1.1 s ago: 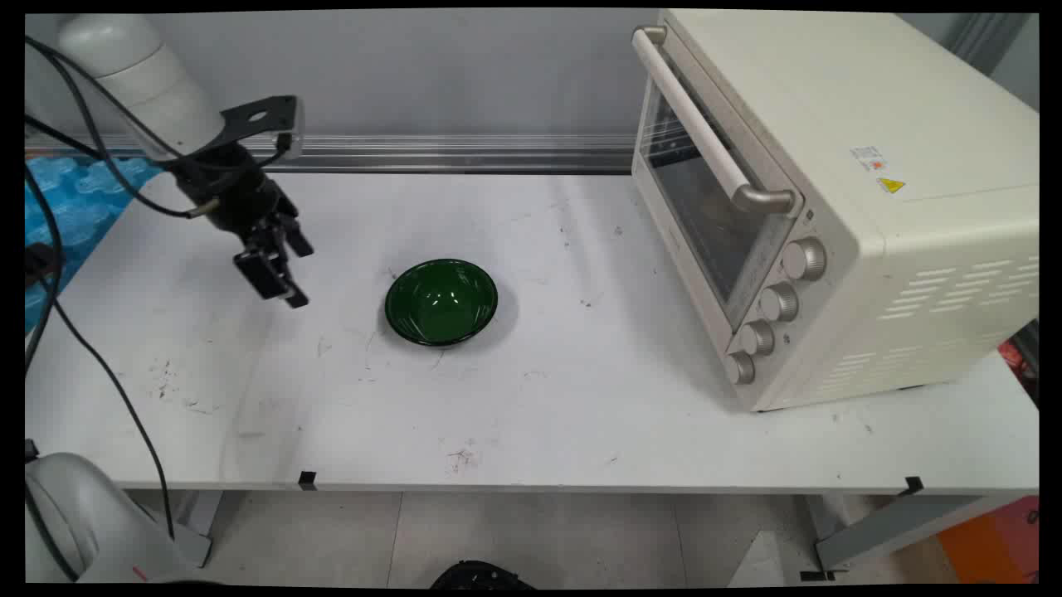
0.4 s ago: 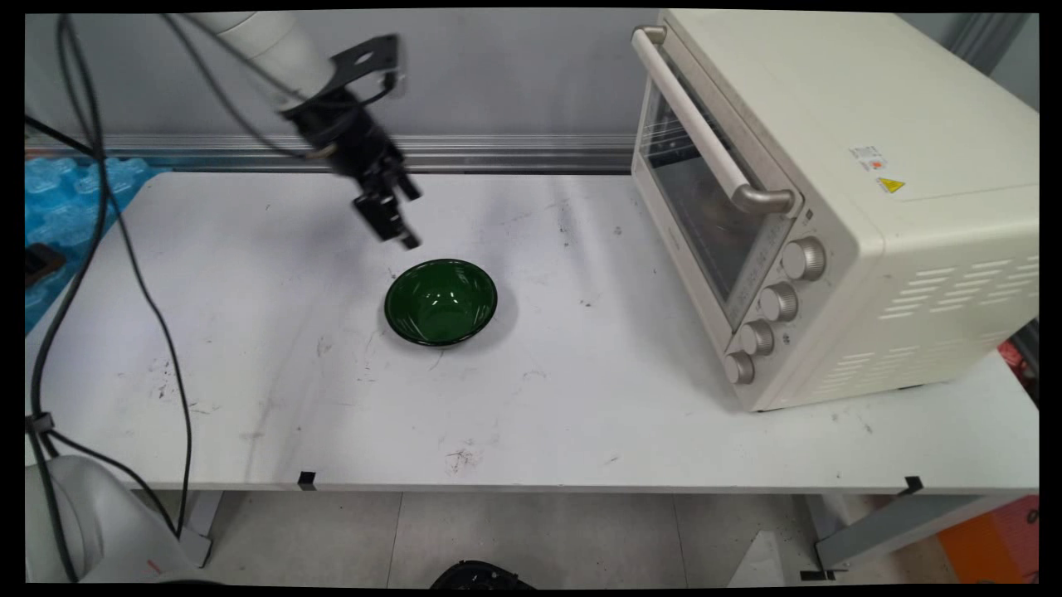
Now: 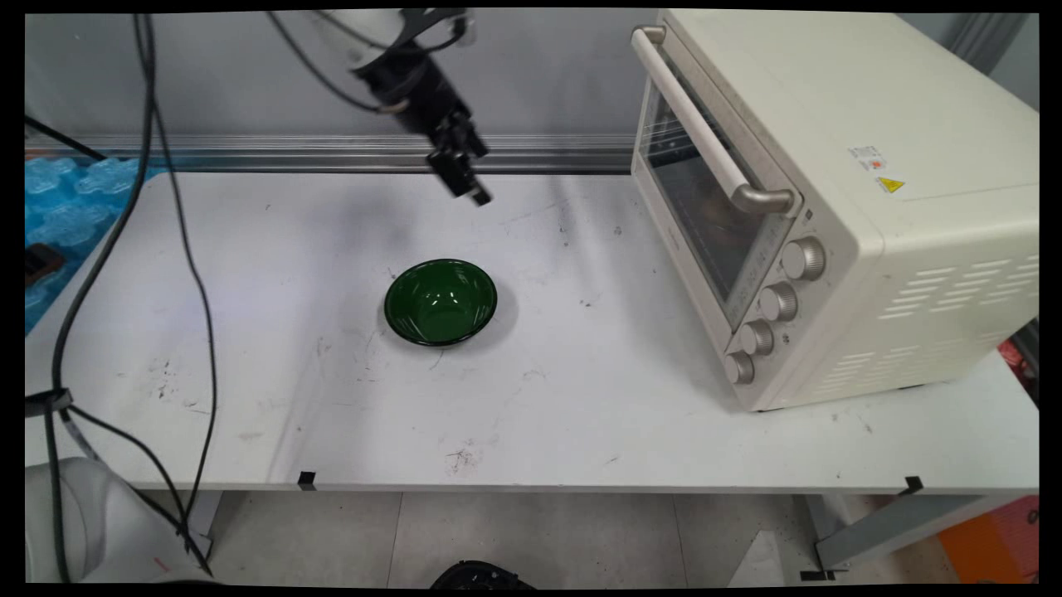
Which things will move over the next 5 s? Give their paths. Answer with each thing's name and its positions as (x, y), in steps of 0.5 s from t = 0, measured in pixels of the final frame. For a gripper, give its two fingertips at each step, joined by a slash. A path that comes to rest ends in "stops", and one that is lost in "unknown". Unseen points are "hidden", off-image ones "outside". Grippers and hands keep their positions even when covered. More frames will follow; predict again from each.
toaster oven glass door with handle: (709, 176) (709, 176) (709, 176) (709, 176) (709, 176) (709, 176) (709, 176) (709, 176) (708, 176) (698, 180) (678, 187)
black robot gripper: (484, 201)/(483, 153) (544, 160)/(538, 115) (592, 123)/(589, 96) (628, 87)/(618, 59) (649, 83)/(637, 51) (672, 84)/(661, 51) (691, 89)/(679, 56) (710, 94)/(697, 62) (711, 105)/(698, 74) (695, 125)/(683, 92) (661, 146)/(649, 112)

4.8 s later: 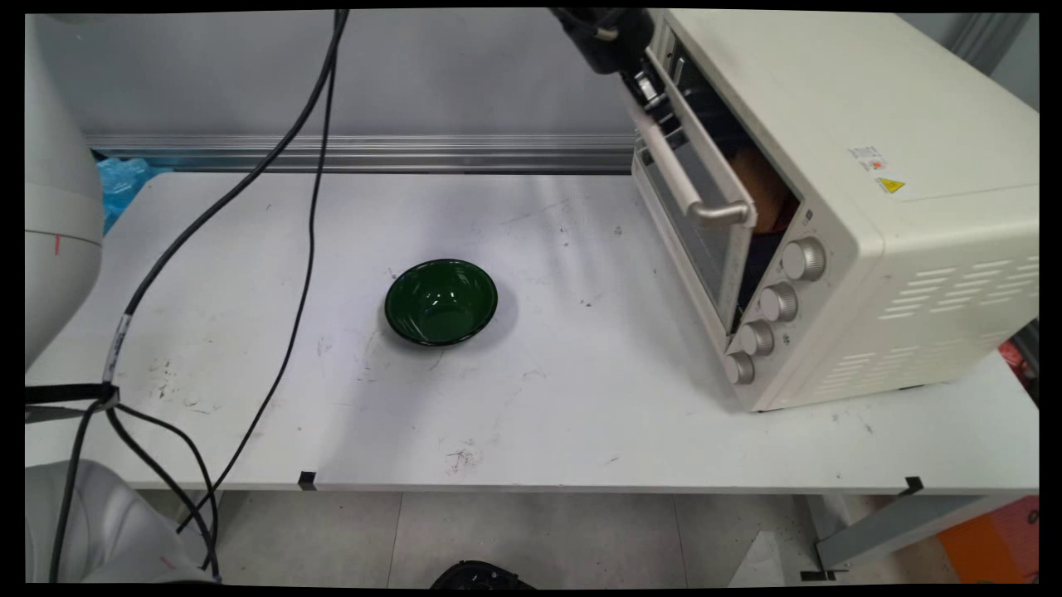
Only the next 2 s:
toaster oven glass door with handle: (687, 184) (663, 192) (643, 203) (628, 212) (615, 223)
black robot gripper: (679, 143)/(667, 108) (634, 152)/(623, 117) (596, 168)/(587, 134) (572, 187)/(565, 154) (551, 203)/(544, 170)

